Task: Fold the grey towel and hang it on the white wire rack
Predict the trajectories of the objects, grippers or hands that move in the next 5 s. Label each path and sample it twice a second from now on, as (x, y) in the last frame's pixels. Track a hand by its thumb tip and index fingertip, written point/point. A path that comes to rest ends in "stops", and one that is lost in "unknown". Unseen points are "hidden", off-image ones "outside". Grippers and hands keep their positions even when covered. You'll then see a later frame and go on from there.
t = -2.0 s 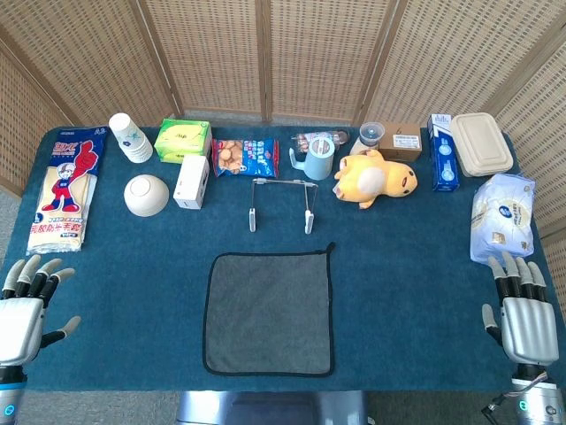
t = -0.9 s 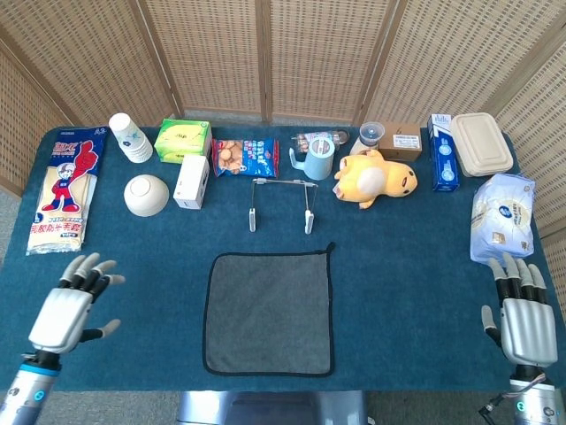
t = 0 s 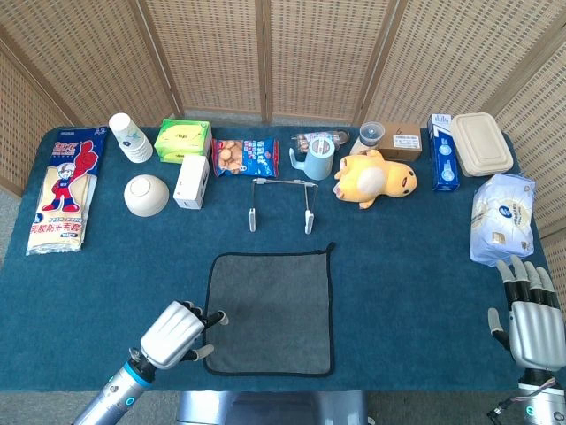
left robot hand: (212, 348)/(226, 322) (220, 361)/(238, 337) (240, 374)/(258, 350) (256, 380)/(275, 357) (267, 381)/(287, 359) (277, 377)/(296, 355) (279, 373)/(297, 351) (282, 376)/(298, 355) (283, 376)/(299, 356) (282, 369)/(298, 349) (280, 362)/(292, 348)
right robot hand: (492, 310)/(500, 262) (491, 308)/(498, 260) (495, 309)/(502, 261) (500, 309)/(509, 261) (509, 310)/(518, 263) (515, 312)/(526, 264) (516, 312)/(528, 264) (517, 313)/(529, 264) (519, 314)/(532, 266) stops

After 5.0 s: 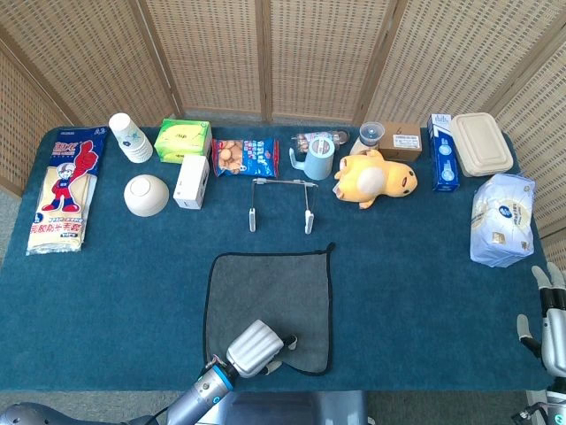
grey towel with blue underside: (269, 312) (267, 312) (266, 311) (267, 303) (266, 295) (267, 289) (267, 287) stops
left robot hand: (280, 362)/(292, 348) (277, 358)/(280, 352) (276, 356)/(279, 350) (282, 334)/(283, 327) (279, 306)/(280, 298) (286, 288)/(287, 280) (288, 283)/(289, 274) (285, 279)/(285, 270) (280, 276)/(280, 268) (282, 275)/(283, 268) (282, 274)/(299, 247)
right robot hand: (522, 316)/(534, 267) (522, 315)/(535, 267) (523, 317)/(536, 268) (524, 318)/(538, 270) (527, 319)/(543, 271) (532, 321)/(549, 273) (535, 322)/(553, 275) stops

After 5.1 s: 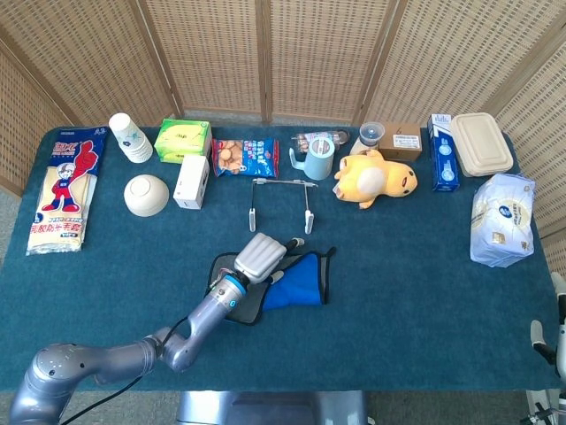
left robot hand: (282, 274)/(302, 242) (283, 279)/(305, 242) (264, 299)/(285, 269) (233, 317)/(257, 283) (224, 330)/(246, 293) (227, 333)/(244, 296) (229, 327)/(248, 302) (230, 324)/(244, 309) (223, 316)/(231, 302) (212, 293)/(217, 280) (212, 280)/(216, 267)
right robot hand: (535, 321)/(554, 274) (529, 320)/(547, 271) (518, 315)/(533, 267) (507, 312)/(519, 263) (504, 313)/(516, 264) (509, 314)/(523, 265) (520, 317)/(537, 269) stops

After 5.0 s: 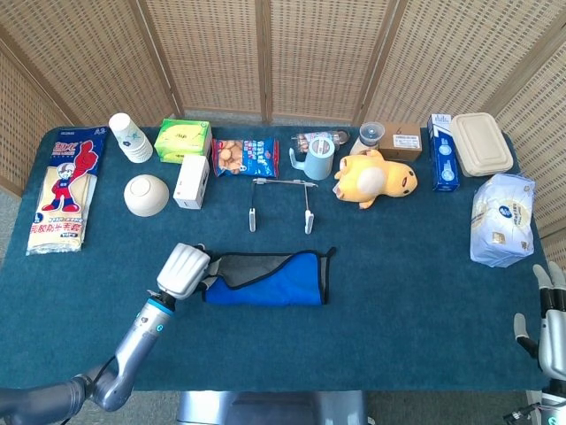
left robot hand: (212, 280)/(216, 267) (213, 277)/(218, 263) (216, 277)/(225, 257) (212, 276)/(229, 236) (217, 281)/(233, 239) (221, 282)/(238, 239) (217, 278)/(232, 237) (217, 281)/(233, 237) (218, 264)/(231, 220) (216, 267)/(230, 229) (195, 293)/(212, 257)
right robot hand: (518, 314)/(536, 267) (520, 315)/(538, 267) (523, 317)/(541, 268) (521, 316)/(539, 267) (522, 316)/(540, 268) (523, 317)/(542, 268) (524, 317)/(543, 268) (524, 318)/(543, 269) (527, 319)/(547, 270) (518, 314)/(536, 266) (499, 311)/(512, 261)

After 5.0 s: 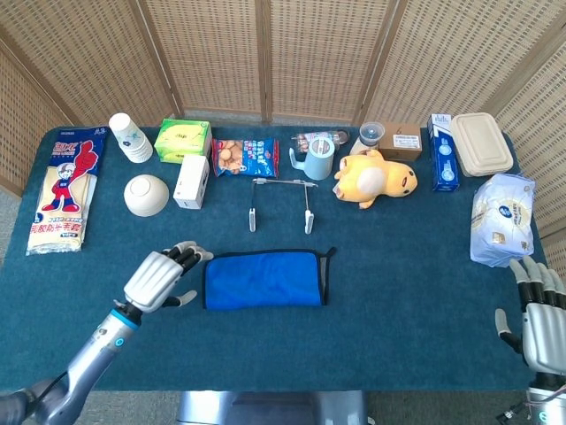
left robot hand: (195, 293)/(212, 257) (187, 311)/(202, 280) (209, 325)/(210, 298) (226, 329)/(215, 301) (223, 329)/(209, 303) (217, 326)/(201, 300) (207, 315)/(199, 282) (181, 315)/(181, 276) (156, 319)/(159, 277) (152, 316)/(157, 275) (153, 313)/(157, 275)
right robot hand: (499, 311)/(512, 261) (494, 311)/(504, 261) (501, 312)/(514, 262) (507, 313)/(521, 263) (507, 312)/(522, 262) (500, 311)/(513, 261) (467, 311)/(468, 264) (404, 316)/(392, 274) (344, 322)/(325, 284) (314, 324)/(292, 287) (305, 321)/(281, 290)

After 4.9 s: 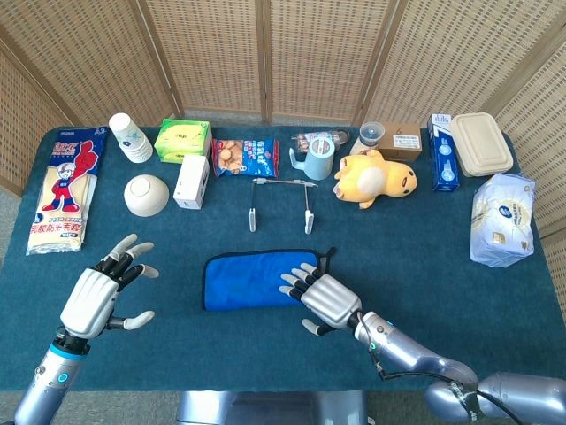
left robot hand: (153, 313)/(157, 274) (152, 313)/(157, 275) (156, 313)/(160, 275) (157, 313)/(161, 275) (156, 315)/(160, 276) (155, 316)/(158, 277) (153, 317)/(158, 277) (156, 317)/(160, 277) (160, 318)/(163, 279) (164, 319)/(165, 280) (167, 314)/(160, 274)
right robot hand: (304, 321)/(280, 289) (307, 321)/(284, 294) (315, 317)/(294, 291) (313, 311)/(294, 283) (316, 295)/(297, 267) (321, 287)/(303, 261) (326, 283)/(311, 259) (330, 280)/(316, 256) (331, 279)/(315, 254) (335, 283)/(320, 259) (334, 305)/(317, 280)

